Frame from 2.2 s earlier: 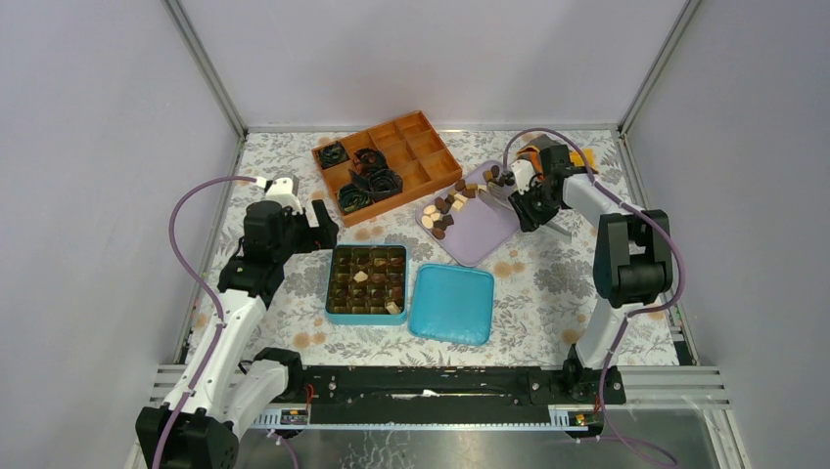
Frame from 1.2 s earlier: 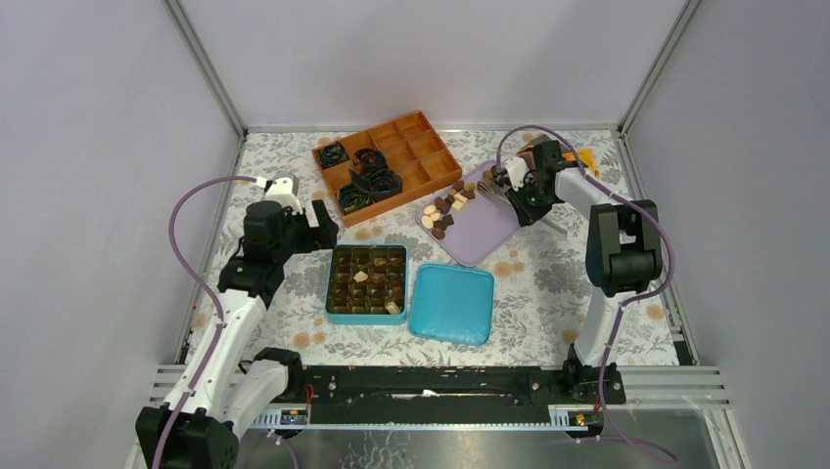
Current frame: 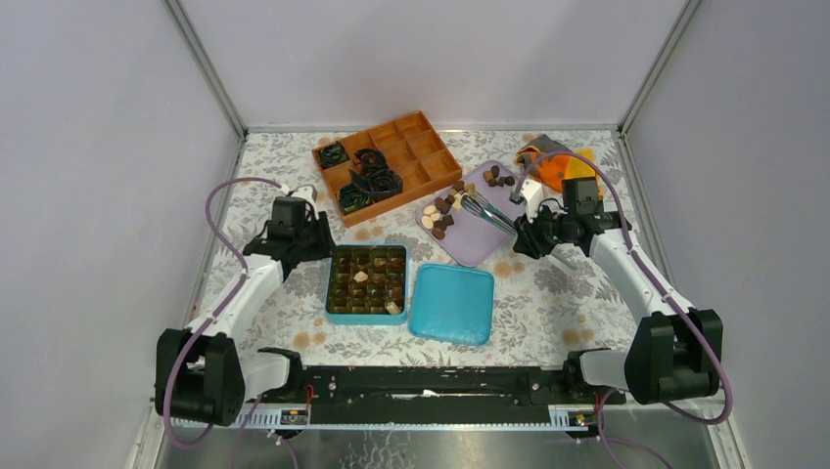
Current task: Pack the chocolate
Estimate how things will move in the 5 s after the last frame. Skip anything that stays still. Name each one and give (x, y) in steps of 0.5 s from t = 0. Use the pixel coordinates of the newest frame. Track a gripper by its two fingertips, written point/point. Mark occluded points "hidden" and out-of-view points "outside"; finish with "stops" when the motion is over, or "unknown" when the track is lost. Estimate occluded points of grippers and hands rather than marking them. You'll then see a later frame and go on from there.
teal chocolate box: (367, 284) (367, 284) (367, 280) (365, 273) stops
metal tongs: (517, 233) (514, 233) (506, 239) (475, 253) (447, 271) (434, 281) (427, 279) (426, 278) (442, 262) (490, 227) (523, 214)
white chocolate piece: (466, 201) (462, 201) (451, 210) (413, 242) (385, 280) (375, 300) stops
robot's right gripper: (514, 248)/(520, 241) (510, 248)/(515, 240) (507, 251)/(511, 244) (479, 265)/(480, 255) (465, 284)/(462, 273) (444, 289)/(440, 278) (441, 284)/(438, 273) (438, 285)/(435, 269) (441, 284)/(438, 270) (503, 235)/(509, 223) (519, 232)/(528, 224)

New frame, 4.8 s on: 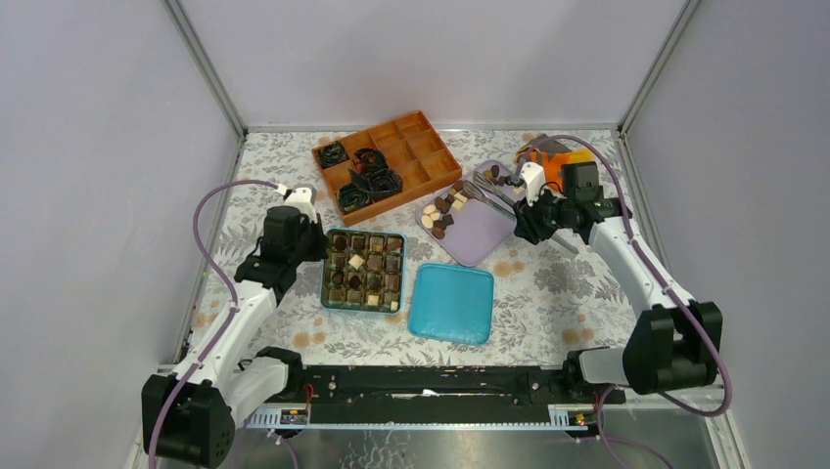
metal tongs: (523, 216) (525, 208) (527, 200) (526, 195) (523, 193) (520, 195) (519, 196) (522, 207) (524, 227) (517, 230) (508, 235)
caramel chocolate piece: (488, 175) (488, 175) (488, 175) (488, 175) (486, 176) (482, 178) (480, 180) (480, 187) (478, 206) (463, 200) (445, 210)
robot's right gripper: (515, 233)/(523, 224) (527, 230)/(536, 223) (528, 220)/(537, 213) (521, 208)/(530, 201) (522, 211)/(530, 204) (518, 213)/(528, 206) (516, 215)/(524, 208) (518, 224)/(526, 217) (521, 251)/(529, 244) (514, 245)/(521, 236) (506, 251)/(510, 241)

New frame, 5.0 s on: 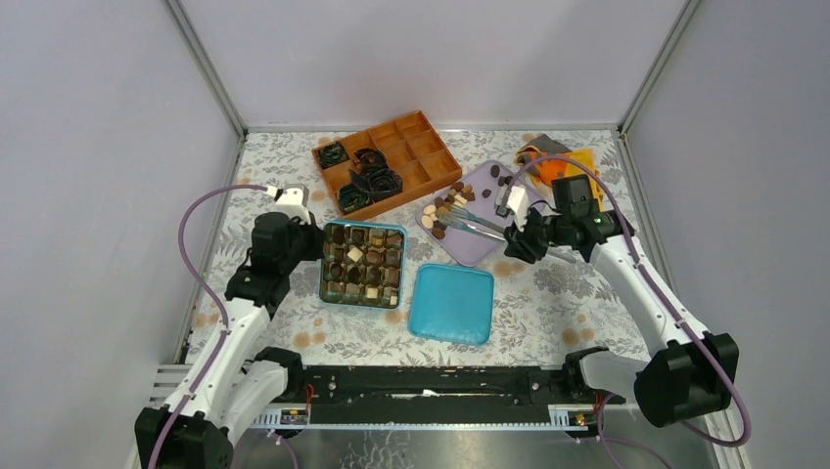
metal tongs: (507, 236) (452, 264) (417, 281) (408, 278) (407, 278) (409, 278) (440, 263) (494, 236) (529, 220) (529, 218) (525, 215)
caramel chocolate piece: (444, 211) (387, 264) (357, 298) stops
robot's right gripper: (505, 252)/(509, 242) (461, 273)/(460, 261) (425, 292)/(422, 280) (422, 289)/(419, 277) (420, 288)/(417, 273) (418, 288)/(415, 276) (454, 259)/(453, 248) (514, 234)/(520, 227) (527, 236)/(535, 231) stops

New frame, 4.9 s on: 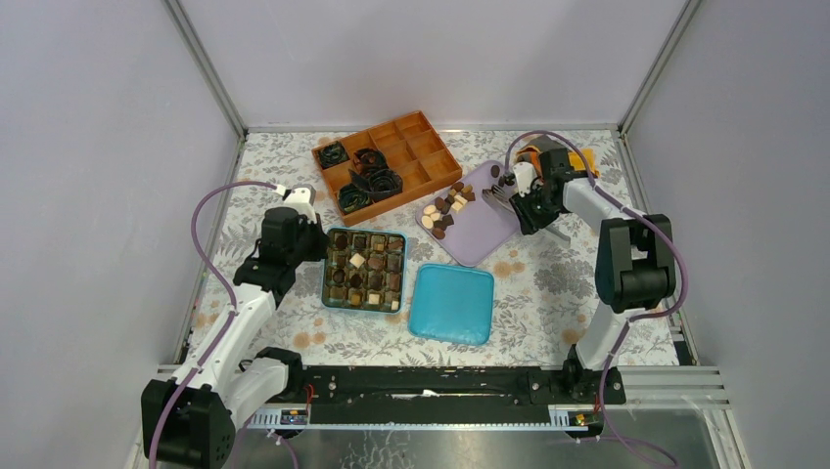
metal tongs: (525, 215) (524, 211) (524, 210) (529, 211) (527, 213) (492, 225) (424, 259) (390, 279) stops
dark chocolate piece: (486, 193) (485, 190) (488, 189) (492, 188) (485, 186) (438, 206) (358, 267) (333, 300) stops
robot's right gripper: (524, 232)/(533, 226) (522, 228)/(531, 222) (523, 226)/(530, 221) (527, 229)/(533, 224) (525, 232)/(531, 227) (498, 239)/(501, 231) (435, 272)/(433, 262) (399, 287)/(397, 277) stops

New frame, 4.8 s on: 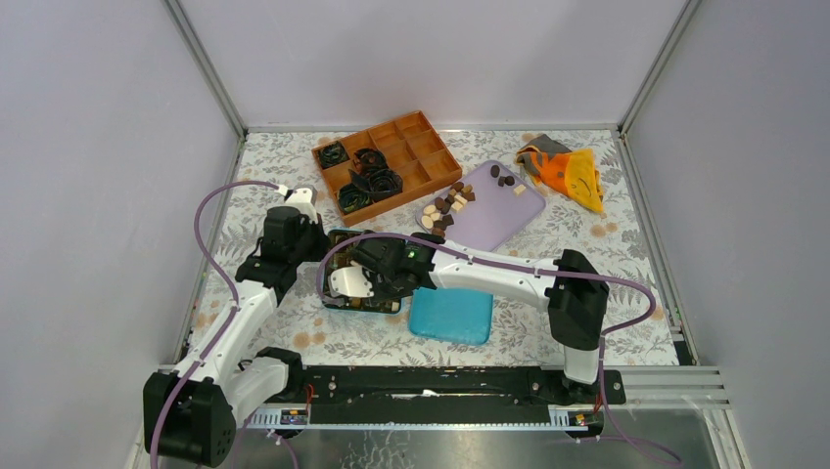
metal tongs: (385, 281) (390, 280) (423, 263) (475, 236) (539, 215) (552, 213) (557, 212) (562, 213) (568, 214) stops
dark chocolate piece: (336, 299) (336, 299) (336, 299) (336, 297) (335, 288) (334, 284) (334, 282) (336, 291) (340, 305) (344, 302) (345, 299)
robot's left gripper: (328, 239)/(328, 239) (328, 239)/(328, 239) (328, 239)/(328, 239) (328, 237)/(328, 237) (326, 229)/(326, 229) (326, 228)/(326, 228) (327, 225)/(327, 225) (331, 232)/(331, 232) (332, 247)/(332, 247) (336, 243)/(338, 243) (313, 223)/(344, 219)
robot's right gripper: (395, 289)/(393, 277) (396, 290)/(393, 280) (416, 292)/(413, 284) (484, 245)/(486, 238) (531, 229)/(536, 224) (538, 227)/(543, 223) (542, 226)/(547, 222) (548, 225)/(554, 222) (554, 225)/(559, 223) stops

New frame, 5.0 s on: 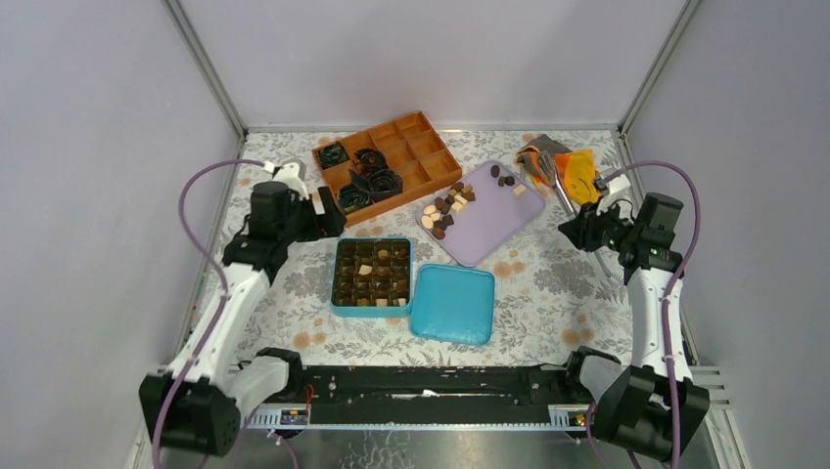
metal tongs: (575, 215) (581, 233) (586, 248) (589, 257) stops
robot's left gripper: (312, 221)/(344, 217) (321, 233)/(352, 234) (335, 238)/(365, 245) (339, 239)/(369, 248) (341, 241)/(371, 249) (350, 244)/(377, 255) (364, 247)/(387, 255) (403, 276)/(425, 286) (428, 290)/(456, 305) (429, 290)/(459, 303) (433, 290)/(467, 300)
robot's right gripper: (560, 225)/(566, 223) (570, 239)/(576, 237) (583, 259)/(589, 258) (587, 266)/(593, 265) (584, 269)/(598, 268) (583, 264)/(610, 264) (584, 241)/(615, 237) (554, 245)/(582, 229) stops

